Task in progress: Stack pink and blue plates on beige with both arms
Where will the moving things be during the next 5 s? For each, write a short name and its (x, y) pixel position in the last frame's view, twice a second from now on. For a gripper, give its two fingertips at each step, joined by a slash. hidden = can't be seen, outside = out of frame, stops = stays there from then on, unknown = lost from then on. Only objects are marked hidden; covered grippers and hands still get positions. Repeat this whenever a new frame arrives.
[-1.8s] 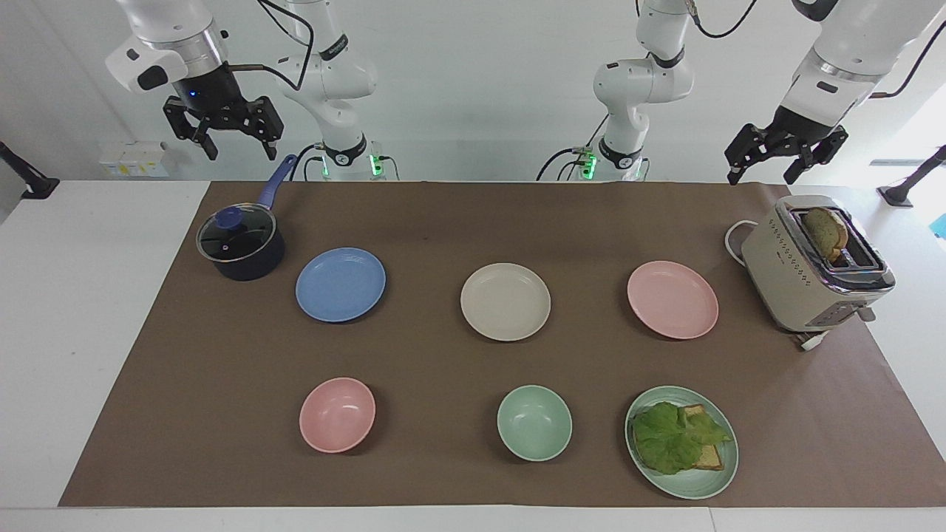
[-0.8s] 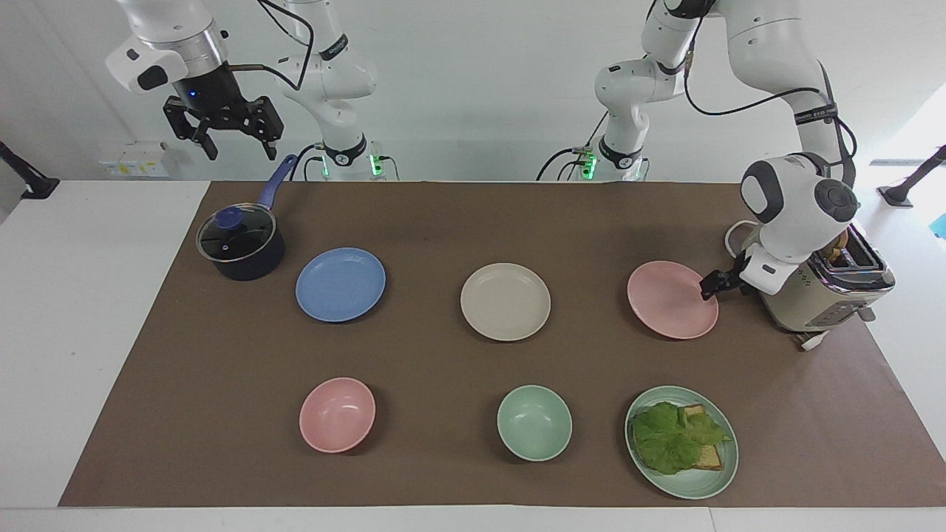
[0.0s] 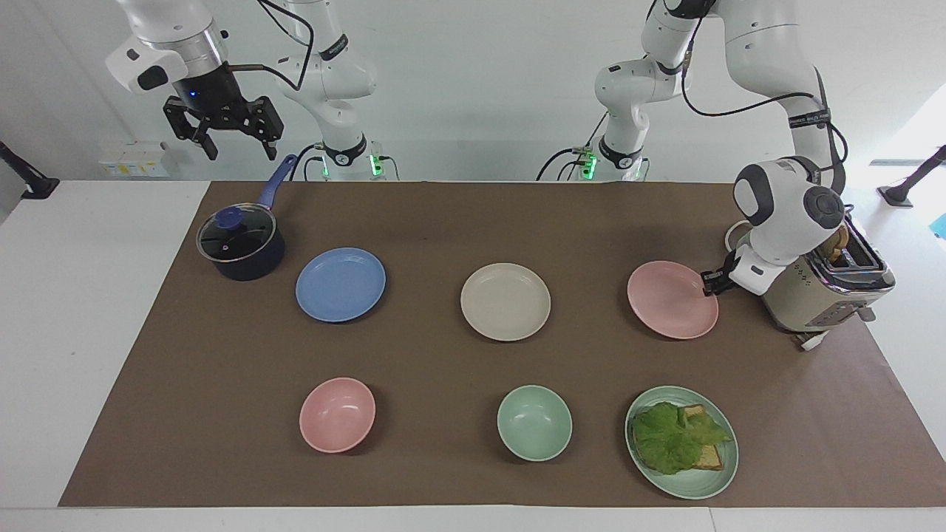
pink plate: (673, 299) (668, 281) (620, 276) (584, 276) (543, 287) (504, 299) stops
robot's left gripper: (710, 287)/(712, 287) (711, 270)/(713, 269) (652, 267)/(654, 267) (573, 266)/(574, 266) (543, 280)/(545, 280) (538, 285)/(550, 284) (561, 285)/(598, 281) (684, 259)/(727, 258) (727, 207)/(779, 205) (730, 195)/(782, 193) (730, 195)/(782, 193)
robot's right gripper: (216, 155)/(271, 156) (216, 155)/(271, 156) (216, 155)/(271, 156) (216, 155)/(271, 156) (216, 155)/(271, 156) (216, 155)/(271, 156) (216, 155)/(271, 156) (216, 155)/(271, 156) (216, 155)/(271, 156) (221, 171)/(275, 171) (254, 243)/(301, 237)

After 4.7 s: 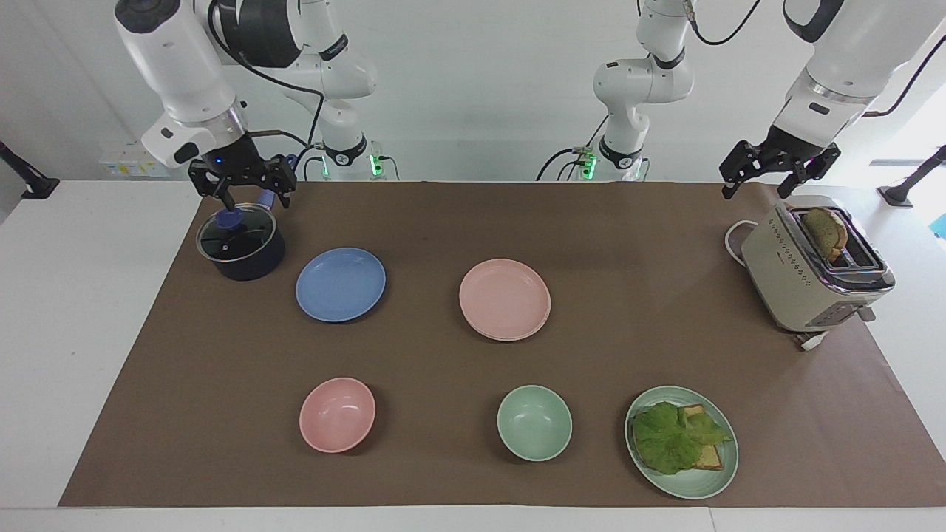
blue plate: (340, 284) (340, 284) (340, 284) (340, 284) (340, 284) (345, 288) (360, 299) (397, 300) (459, 296) (511, 291) (506, 293)
robot's right gripper: (231, 202)/(283, 200) (263, 262)/(307, 253) (271, 278)/(312, 268) (282, 290)/(319, 280) (296, 290)/(306, 288) (294, 288)/(296, 287) (305, 295)/(307, 295) (395, 292)/(397, 292) (464, 278)/(466, 278) stops

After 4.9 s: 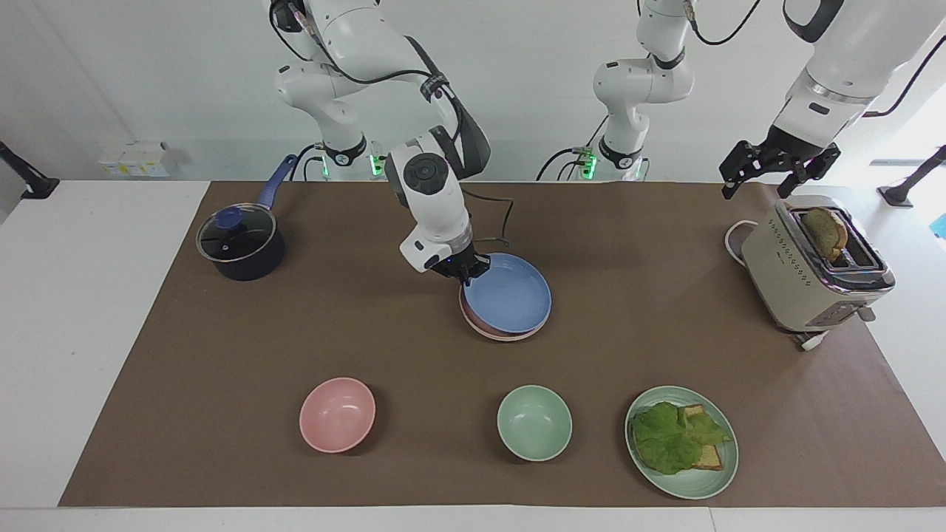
robot's right gripper: (465, 284)/(467, 284) (457, 288)/(475, 288) (408, 302)/(452, 301) (306, 273)/(356, 276) (226, 215)/(280, 220) (223, 178)/(278, 182) (223, 174)/(278, 176) (209, 168)/(265, 168) (213, 168)/(269, 168) stops

